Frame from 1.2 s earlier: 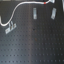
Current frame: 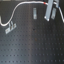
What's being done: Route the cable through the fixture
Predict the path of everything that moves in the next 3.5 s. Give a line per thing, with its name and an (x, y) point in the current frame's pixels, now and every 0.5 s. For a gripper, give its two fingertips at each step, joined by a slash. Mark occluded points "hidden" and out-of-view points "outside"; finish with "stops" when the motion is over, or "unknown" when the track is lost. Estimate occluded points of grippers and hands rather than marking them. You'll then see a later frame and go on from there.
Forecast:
robot gripper: (57, 8)/(57, 5) (53, 9)/(54, 7) (51, 11)/(51, 9) (50, 10)/(51, 8) (51, 9)/(52, 7) (53, 7)/(53, 5) (52, 7)/(53, 6) (51, 9)/(51, 7)

